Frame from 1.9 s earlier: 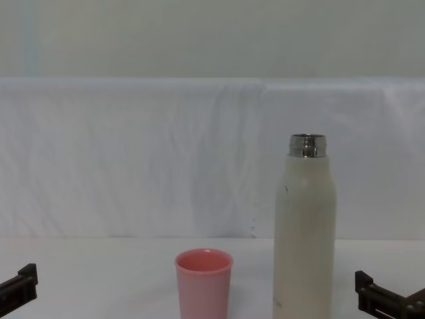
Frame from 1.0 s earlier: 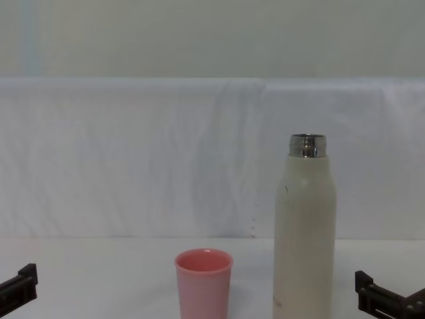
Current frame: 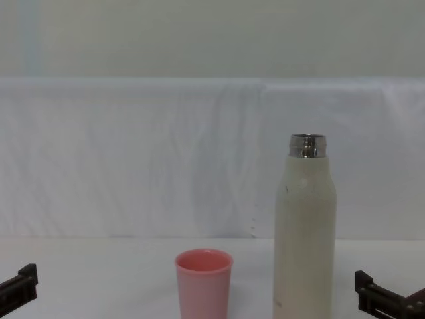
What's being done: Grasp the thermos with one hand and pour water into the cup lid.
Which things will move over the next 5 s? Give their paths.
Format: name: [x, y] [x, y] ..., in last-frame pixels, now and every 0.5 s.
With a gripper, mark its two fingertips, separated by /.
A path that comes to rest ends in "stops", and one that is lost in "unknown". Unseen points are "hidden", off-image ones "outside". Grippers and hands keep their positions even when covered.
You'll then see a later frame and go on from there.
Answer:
robot's right gripper: [358, 271]/outside [345, 262]/[411, 253] [338, 266]/[400, 259] [324, 264]/[381, 257] [303, 259]/[357, 250] [299, 255]/[352, 245] [286, 251]/[338, 242] [280, 246]/[332, 236] [279, 241]/[330, 232] [277, 241]/[328, 232] [277, 237]/[328, 228]

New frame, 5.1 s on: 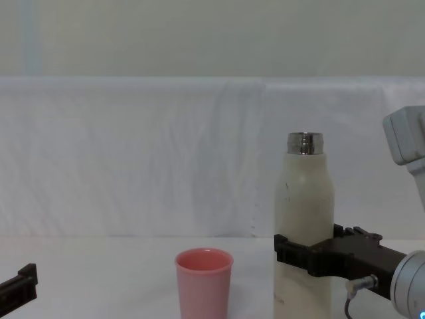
cream thermos bottle: [303, 234] [306, 234] [307, 234] [307, 234] [308, 233] [312, 229] [327, 216] [340, 205] [339, 205] [331, 212] [323, 218]
robot's right gripper: [277, 236]/[328, 228] [273, 235]/[323, 227] [275, 237]/[325, 228] [276, 236]/[324, 228] [276, 237]/[324, 229] [279, 228]/[327, 220] [297, 212]/[345, 201] [308, 209]/[356, 189] [309, 215]/[355, 187] [303, 225]/[345, 190] [296, 235]/[334, 194]

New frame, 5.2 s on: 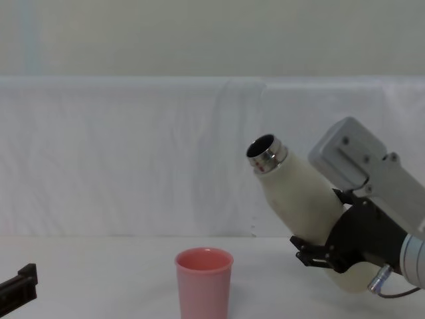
cream thermos bottle: [319, 221] [311, 225] [307, 230] [305, 232] [303, 230] stops
robot's right gripper: [292, 236]/[328, 194] [285, 242]/[315, 196] [285, 249]/[311, 200] [289, 253]/[310, 201] [289, 250]/[307, 197] [287, 252]/[303, 199] [292, 254]/[304, 200] [292, 253]/[300, 198] [292, 252]/[298, 197] [294, 251]/[298, 196] [295, 253]/[298, 198]

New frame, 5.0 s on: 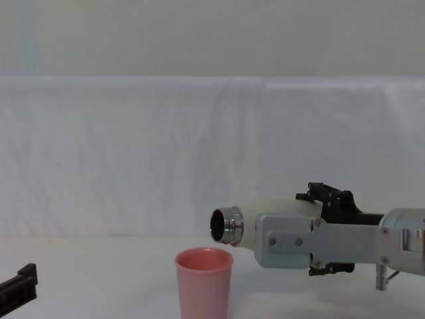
cream thermos bottle: [302, 229] [302, 227] [302, 226] [302, 226] [303, 224] [304, 223] [305, 221] [304, 219] [303, 219] [303, 218] [304, 214]
robot's right gripper: [295, 253]/[298, 198] [296, 251]/[296, 196] [298, 249]/[296, 194] [299, 248]/[295, 193] [299, 247]/[295, 192] [300, 246]/[296, 191] [301, 244]/[297, 189] [301, 241]/[297, 187] [300, 242]/[296, 187] [300, 241]/[295, 187] [298, 239]/[299, 184]

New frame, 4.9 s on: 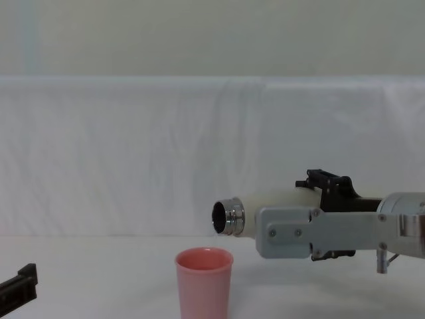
cream thermos bottle: [303, 217] [307, 202] [315, 196] [324, 195] [317, 202] [311, 211] [307, 221] [306, 224] [305, 229] [307, 232] [310, 233]
robot's right gripper: [298, 239]/[297, 185] [296, 227]/[309, 174] [296, 212]/[326, 169] [298, 207]/[338, 175] [296, 205]/[340, 188] [281, 211]/[326, 199] [276, 217]/[321, 209] [277, 220]/[322, 212] [274, 227]/[320, 219] [277, 230]/[322, 222] [279, 232]/[324, 223]

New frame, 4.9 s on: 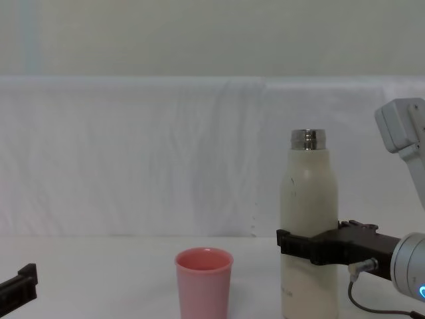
cream thermos bottle: [309, 233] [310, 233] [311, 233] [312, 234] [313, 234] [313, 234] [318, 234] stops
robot's right gripper: [279, 231]/[324, 223] [279, 233]/[324, 225] [280, 234]/[325, 226] [279, 234]/[326, 226] [279, 234]/[326, 226] [279, 234]/[326, 226] [287, 237]/[335, 228] [291, 236]/[338, 228] [297, 241]/[345, 232] [313, 242]/[363, 233] [329, 248]/[380, 240]

